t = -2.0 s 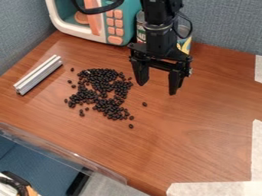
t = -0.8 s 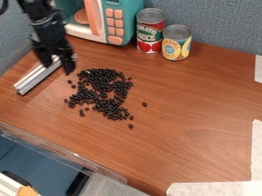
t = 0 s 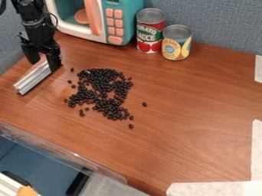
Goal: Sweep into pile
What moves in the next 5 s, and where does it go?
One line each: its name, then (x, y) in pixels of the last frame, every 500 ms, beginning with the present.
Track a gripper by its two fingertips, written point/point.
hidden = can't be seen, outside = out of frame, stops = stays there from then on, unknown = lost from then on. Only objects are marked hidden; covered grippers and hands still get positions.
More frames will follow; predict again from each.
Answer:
silver aluminum bar: (38, 75) (38, 75) (38, 75) (38, 76) (44, 77) (59, 80) (74, 84) (89, 86) (97, 88) (95, 80) (88, 74)
black beans: (102, 93) (102, 93) (102, 93) (102, 93) (102, 93) (103, 94) (103, 94) (110, 95) (115, 96) (118, 96) (118, 97)
black robot gripper: (34, 63)/(54, 72) (28, 64)/(48, 72) (30, 67)/(47, 74) (33, 70)/(46, 75) (40, 73)/(51, 78) (55, 77)/(66, 81) (69, 81)/(81, 85) (85, 83)/(97, 86) (93, 84)/(105, 87) (90, 76)/(103, 80) (84, 70)/(96, 74)

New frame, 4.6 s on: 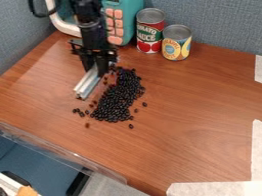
silver aluminum bar: (93, 77) (87, 73) (80, 69) (74, 65) (65, 65) (61, 66) (77, 67) (93, 68) (108, 74) (118, 79) (113, 74)
black beans: (118, 97) (118, 97) (118, 97) (118, 97) (118, 97) (118, 97) (119, 97) (119, 97) (121, 98) (123, 99) (123, 100)
black robot gripper: (89, 73)/(102, 77) (82, 69)/(94, 73) (76, 65)/(87, 70) (69, 61)/(80, 67) (61, 61)/(71, 67) (58, 62)/(68, 68) (74, 64)/(84, 69) (90, 65)/(100, 71) (105, 71)/(115, 77) (116, 75)/(125, 82) (110, 70)/(119, 77)

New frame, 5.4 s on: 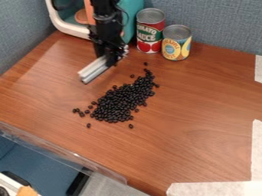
silver aluminum bar: (103, 64) (72, 81) (63, 94) (67, 102) (70, 110) (93, 110) (99, 108) (100, 105) (99, 99) (133, 100) (167, 111)
black beans: (124, 100) (124, 100) (124, 100) (124, 100) (124, 100) (126, 100) (127, 100) stops
black robot gripper: (100, 60)/(111, 66) (69, 76)/(81, 82) (57, 89)/(70, 94) (60, 101)/(74, 102) (62, 113)/(79, 110) (84, 112)/(101, 109) (90, 110)/(106, 106) (92, 108)/(108, 103) (90, 101)/(107, 99) (125, 100)/(143, 101) (160, 108)/(177, 113)

